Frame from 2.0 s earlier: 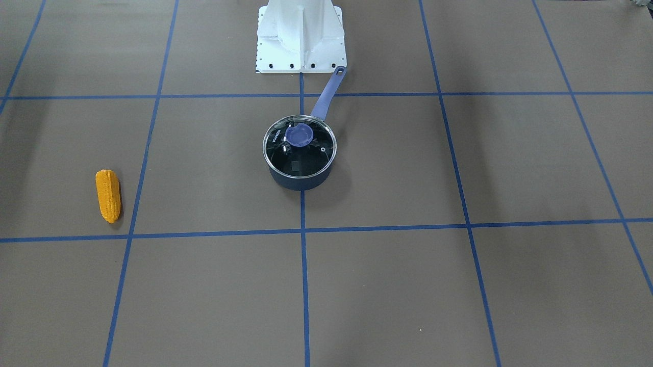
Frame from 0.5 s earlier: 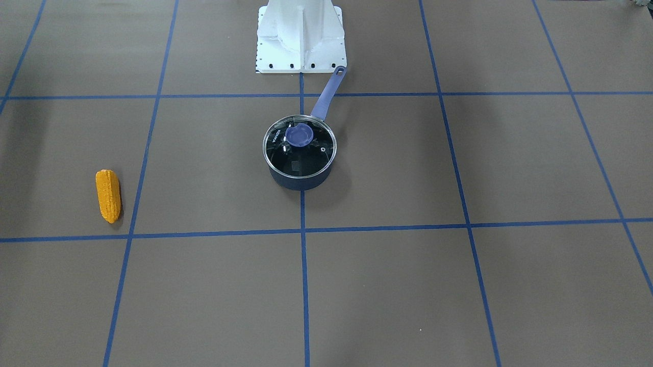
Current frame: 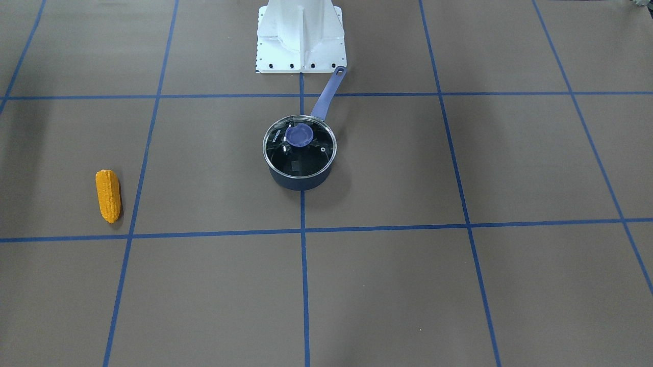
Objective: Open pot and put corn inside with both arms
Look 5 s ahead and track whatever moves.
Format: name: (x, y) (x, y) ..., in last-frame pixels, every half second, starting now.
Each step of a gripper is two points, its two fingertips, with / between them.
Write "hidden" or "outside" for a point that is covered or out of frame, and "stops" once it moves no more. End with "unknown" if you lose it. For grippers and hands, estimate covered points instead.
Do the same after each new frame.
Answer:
glass lid with blue knob: (300, 145) (300, 145) (300, 145) (300, 145) (300, 145) (300, 145) (303, 143) (308, 141) (313, 138) (378, 142) (470, 148)
robot's left gripper: outside outside/(608, 130) (533, 156)/(490, 149) (417, 135)/(375, 136) (348, 120)/(309, 123) (317, 133)/(280, 137) (320, 140)/(283, 144) (315, 141)/(287, 144) (317, 134)/(291, 136) (392, 136)/(362, 135) (507, 144)/(477, 137)
robot's right gripper: outside outside (16, 180)/outside (43, 181)/(2, 185) (53, 180)/(12, 184) stops

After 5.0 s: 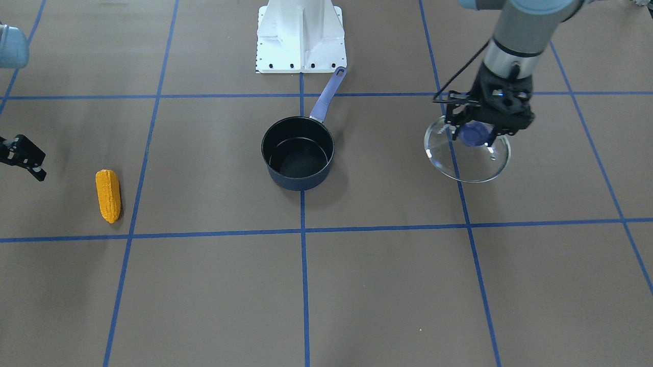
glass lid with blue knob: (467, 148) (512, 151) (538, 157) (536, 167) stops
yellow corn cob: (108, 196) (108, 196) (108, 196) (108, 196) (108, 196) (108, 196) (108, 196) (108, 196) (108, 196) (110, 197) (162, 184)
robot's left gripper: (502, 144)/(472, 137) (553, 147)/(526, 138) (564, 159)/(538, 149) (563, 169)/(539, 159) (568, 172)/(534, 157) outside/(612, 155) outside outside stops
robot's right gripper: (55, 181)/(15, 185) (56, 181)/(15, 185) (56, 181)/(15, 186) (56, 181)/(15, 186) (56, 181)/(15, 186) (58, 181)/(17, 185) (66, 180)/(25, 185) (112, 182)/(74, 189) (139, 184)/(104, 192) (135, 190)/(120, 193) (140, 190)/(124, 194)

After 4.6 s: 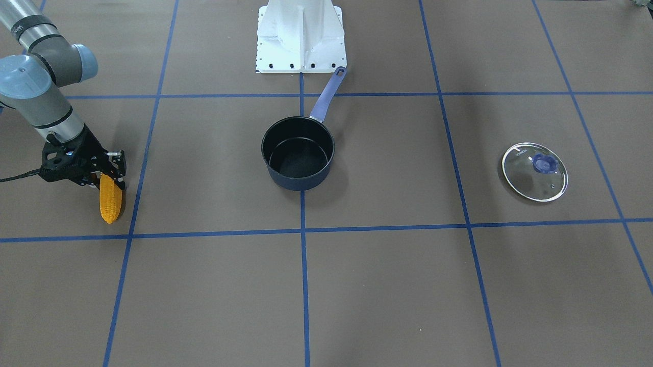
yellow corn cob: (110, 197) (170, 182) (230, 168) (266, 160) (284, 158) (296, 156) stops
robot's right gripper: (136, 189)/(121, 193) (145, 190)/(129, 194) (223, 177)/(206, 179) (295, 150)/(279, 152) (314, 146)/(285, 149) (257, 187)/(213, 192) (62, 249)/(4, 261) outside outside outside outside

